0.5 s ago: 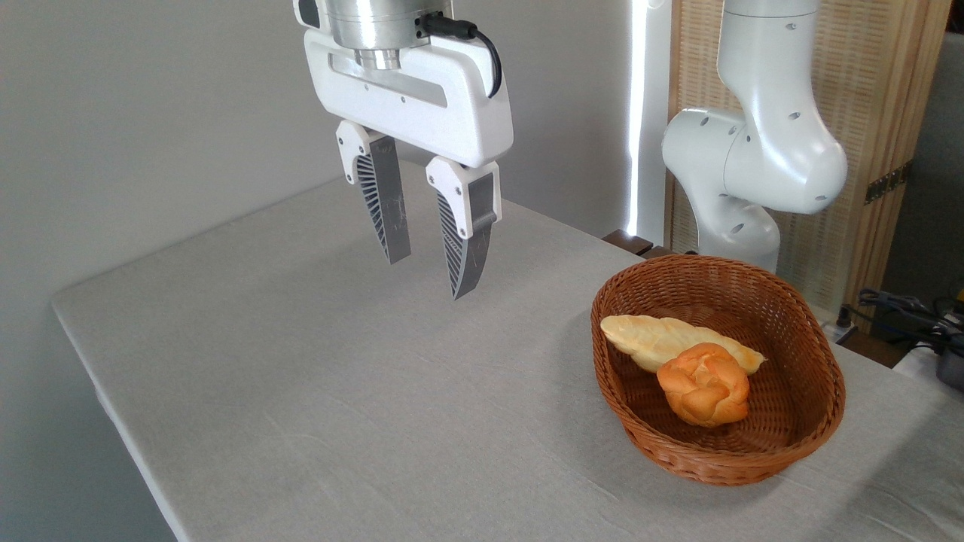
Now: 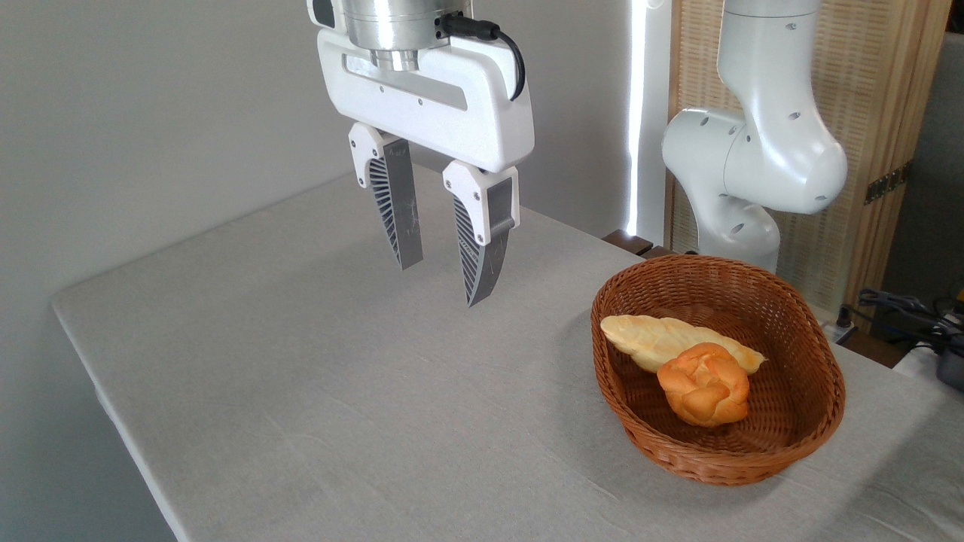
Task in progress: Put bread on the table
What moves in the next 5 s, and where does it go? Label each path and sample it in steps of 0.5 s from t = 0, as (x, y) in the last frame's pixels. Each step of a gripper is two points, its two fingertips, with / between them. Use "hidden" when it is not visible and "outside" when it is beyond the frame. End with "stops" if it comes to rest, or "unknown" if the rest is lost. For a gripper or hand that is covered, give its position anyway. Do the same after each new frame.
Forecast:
round orange bread roll: (703, 384) (710, 388) (716, 393) (719, 395) (708, 393) (669, 375) (612, 349) (454, 355) (364, 378) (343, 385) (340, 385)
white robot gripper: (411, 265)/(477, 303) (503, 298)/(570, 338) (594, 331)/(663, 374) (669, 358)/(733, 400) (679, 362)/(717, 390) (651, 346)/(675, 366) (598, 315)/(615, 335) (445, 328)/(456, 345) (352, 351)/(366, 369) (333, 359)/(363, 387) (330, 328)/(373, 360)

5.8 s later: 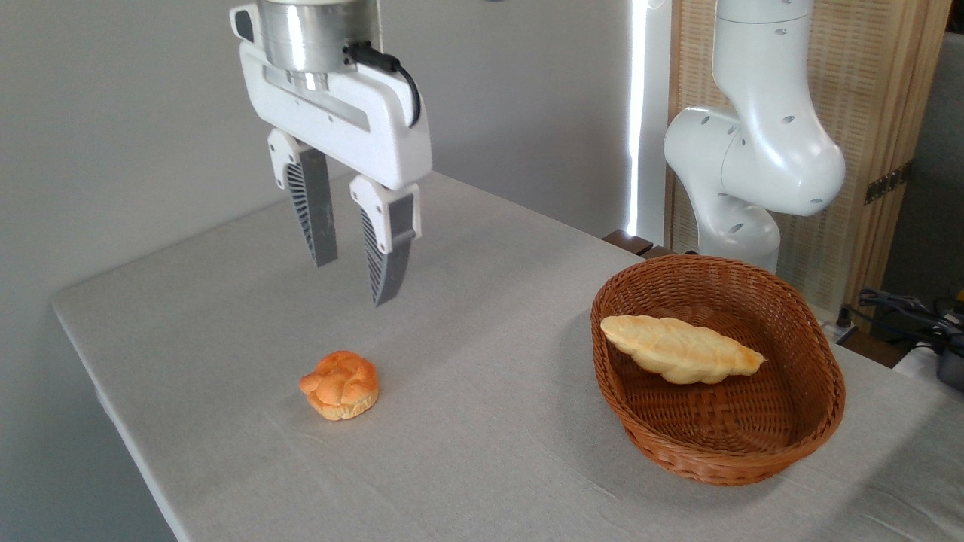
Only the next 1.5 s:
white robot gripper: (327, 263)/(386, 301) (365, 268)/(424, 302) (359, 265)/(418, 299) (354, 268)/(413, 301)

